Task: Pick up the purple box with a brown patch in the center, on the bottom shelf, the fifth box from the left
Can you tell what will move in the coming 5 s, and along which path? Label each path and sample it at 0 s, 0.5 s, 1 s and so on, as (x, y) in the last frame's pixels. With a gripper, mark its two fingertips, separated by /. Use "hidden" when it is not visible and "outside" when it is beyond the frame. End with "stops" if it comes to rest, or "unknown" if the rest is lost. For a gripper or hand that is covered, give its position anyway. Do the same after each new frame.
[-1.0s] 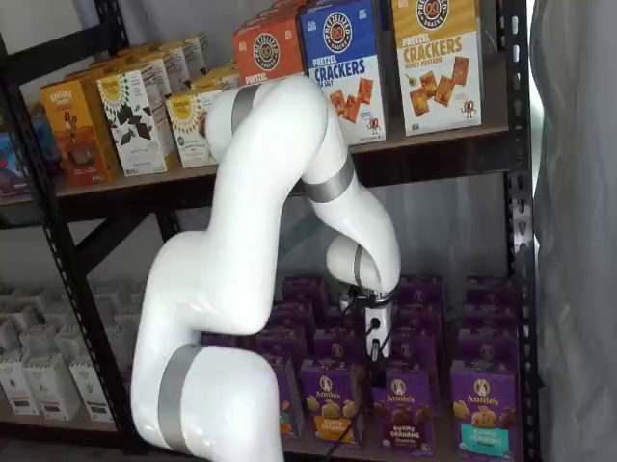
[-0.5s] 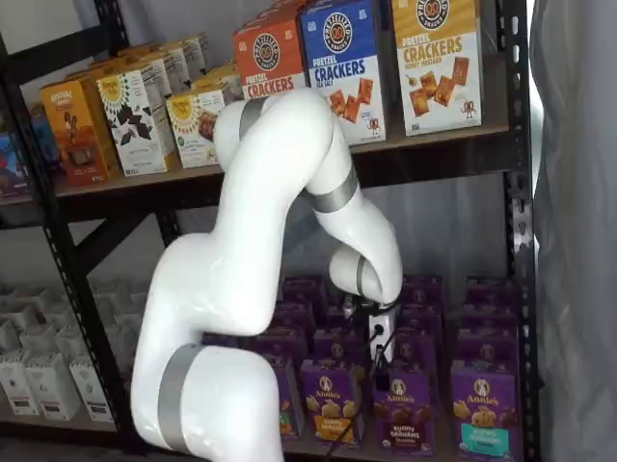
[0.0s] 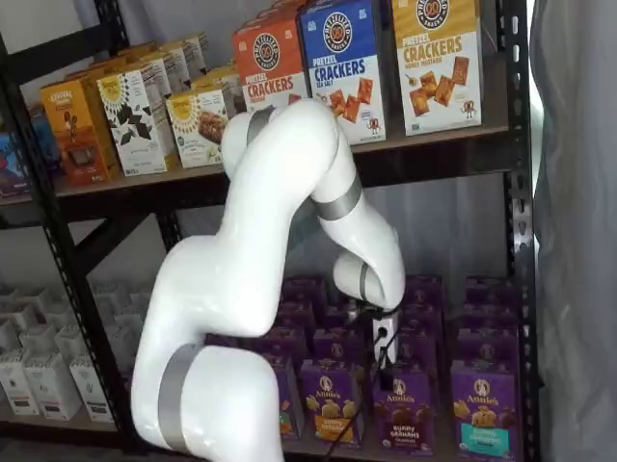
purple Annie's box with brown patch: (403, 409) (403, 409) (403, 409) (403, 409) (403, 409) (403, 409) (403, 409) (402, 410) (400, 411) (392, 416) (384, 423)
gripper: (387, 386)/(391, 353) (393, 386)/(397, 354) (398, 393)/(401, 362) (397, 396)/(400, 364) (395, 395)/(398, 370) (395, 393)/(397, 373) (394, 393)/(396, 374) (395, 393)/(396, 379) (394, 393)/(395, 381) (384, 395)/(386, 382) (372, 401)/(374, 388)

